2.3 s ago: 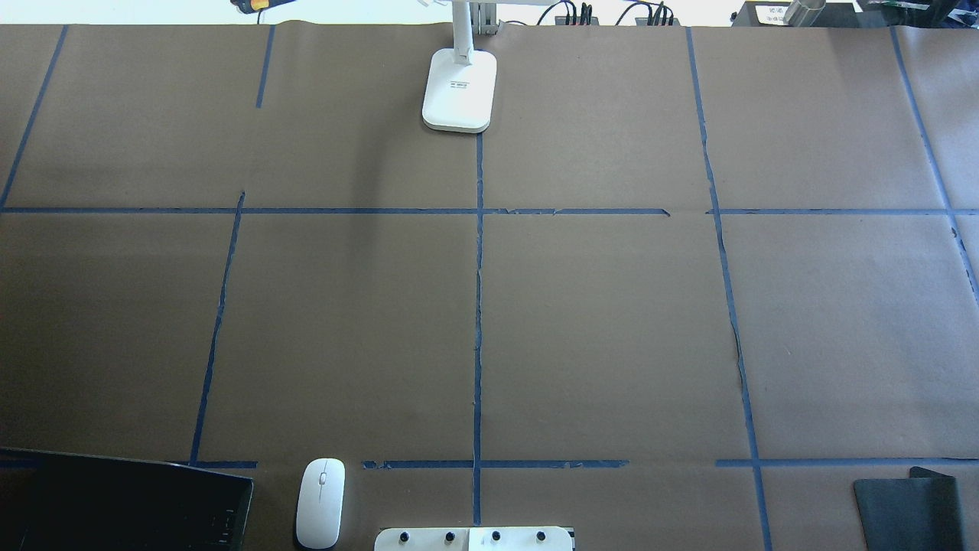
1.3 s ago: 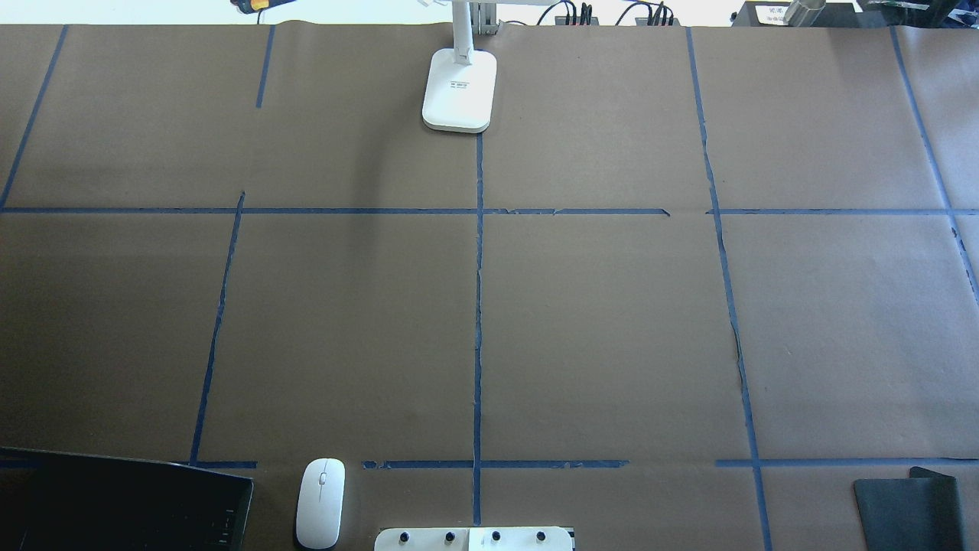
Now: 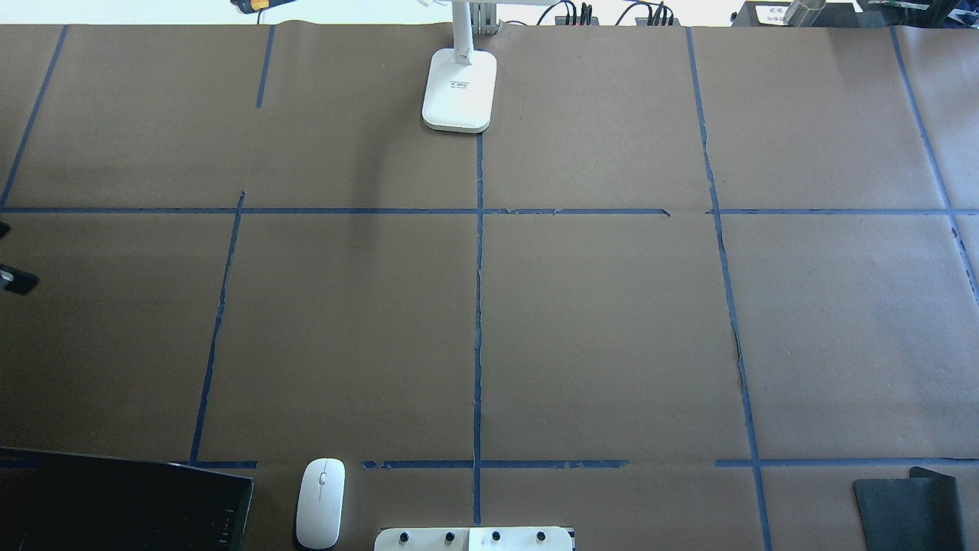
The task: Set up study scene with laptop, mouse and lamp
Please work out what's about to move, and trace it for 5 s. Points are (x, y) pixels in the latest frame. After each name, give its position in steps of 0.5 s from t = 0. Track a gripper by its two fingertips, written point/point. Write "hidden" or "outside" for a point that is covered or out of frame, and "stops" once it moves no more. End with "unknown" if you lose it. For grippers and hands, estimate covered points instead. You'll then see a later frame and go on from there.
open gray laptop: (122, 528) (122, 528) (122, 528) (122, 528) (122, 528) (122, 528) (132, 509) (145, 482) (172, 433) (237, 344) (323, 258)
robot's left gripper: (8, 238)/(33, 286) (70, 308)/(65, 378) (48, 363)/(16, 442) (38, 389)/outside (51, 413)/(13, 487) (59, 430)/(33, 480) (70, 444)/(67, 449) (82, 413)/(80, 418) (88, 337)/(86, 342) (170, 250)/(169, 254) (295, 164)/(294, 168)

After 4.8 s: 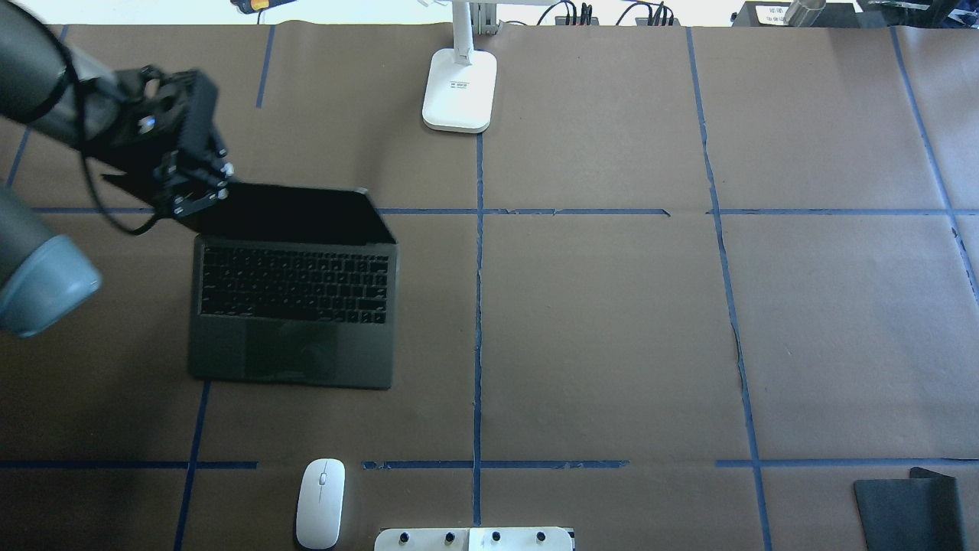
open gray laptop: (294, 285) (369, 216) (380, 202) (392, 188) (399, 179) stops
robot's left gripper: (244, 194)/(243, 198) (353, 131)/(353, 134) (392, 98)/(392, 105) (386, 76)/(385, 109) (351, 51)/(351, 105) (255, 101)/(257, 167) (147, 153)/(157, 218) (18, 180)/(47, 238) outside/(6, 278) outside/(3, 288) outside
robot's right gripper: outside outside outside outside outside outside outside outside (963, 310)/outside (917, 378)/(970, 380) (935, 455)/outside

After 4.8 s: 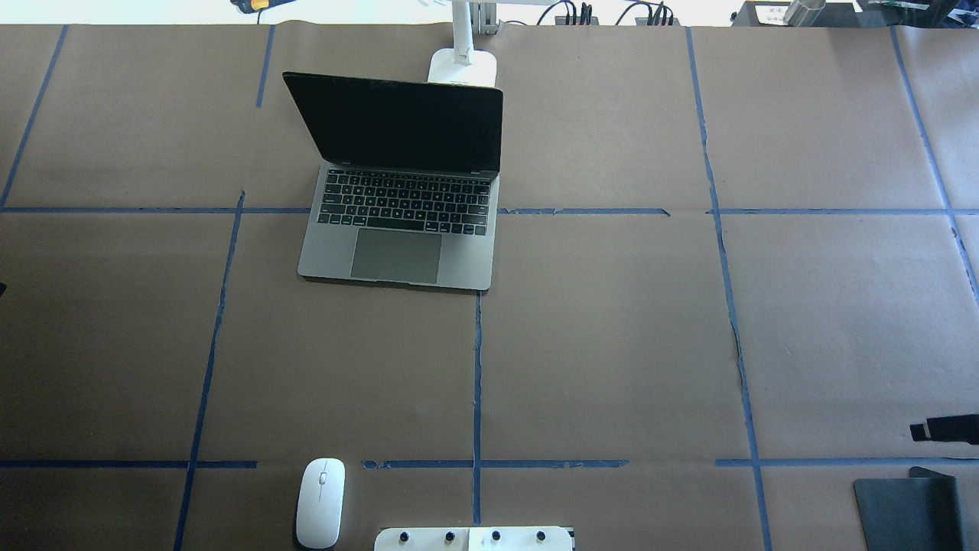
dark mouse pad: (910, 522) (910, 522) (910, 522) (909, 523) (902, 524) (871, 506) (803, 458) (714, 380) (609, 283) (558, 217) (545, 214)
robot's right gripper: (921, 430)/(975, 431) (944, 473)/outside (935, 491)/outside (931, 502)/outside (941, 505)/(946, 505) (921, 487)/(922, 487) (847, 428)/(848, 428) (748, 341)/(748, 341) (630, 247)/(631, 248) (590, 185)/(591, 186) (569, 176)/(588, 187)

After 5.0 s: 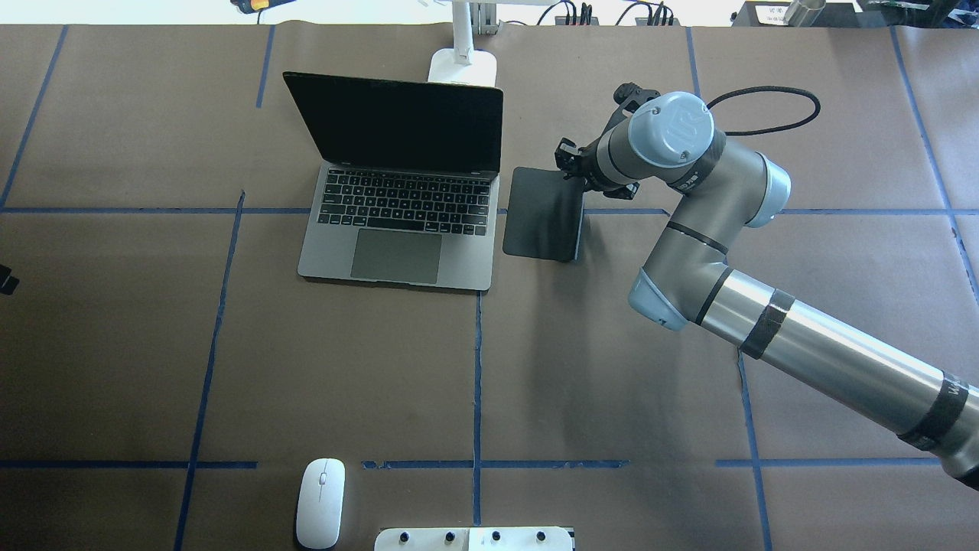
white computer mouse: (320, 502) (320, 502) (320, 502) (320, 502) (320, 502) (320, 502) (320, 502) (322, 502) (330, 496) (354, 459) (427, 392)
robot's left gripper: outside/(14, 286) (25, 234)/(82, 259) (153, 274)/(210, 293) (232, 360)/(293, 374) (269, 458)/(333, 465) (278, 494)/(342, 501) (284, 506)/(347, 514) (301, 512)/(352, 519) (310, 507)/(351, 512) (331, 473)/(373, 479) (414, 390)/(455, 396)
robot's right gripper: (570, 176)/(587, 186) (593, 188)/(645, 199) (686, 188)/(748, 184) (890, 202)/(948, 184) outside outside outside outside outside outside outside

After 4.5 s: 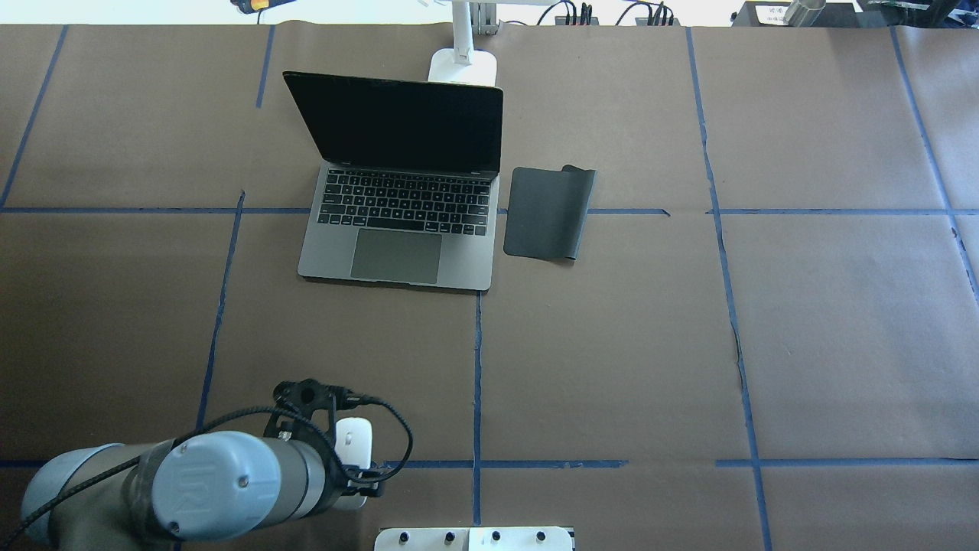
white computer mouse: (350, 462) (424, 395) (497, 328) (556, 266) (575, 228) (569, 221) stops
robot's left gripper: (328, 477)/(370, 482) (410, 394)/(450, 401) (483, 332)/(523, 335) (544, 271)/(583, 272) (559, 233)/(596, 232) (551, 231)/(594, 230) (555, 226)/(610, 225) (560, 224)/(618, 222) (469, 252)/(528, 258) (315, 275)/(376, 294) (145, 269)/(207, 296)

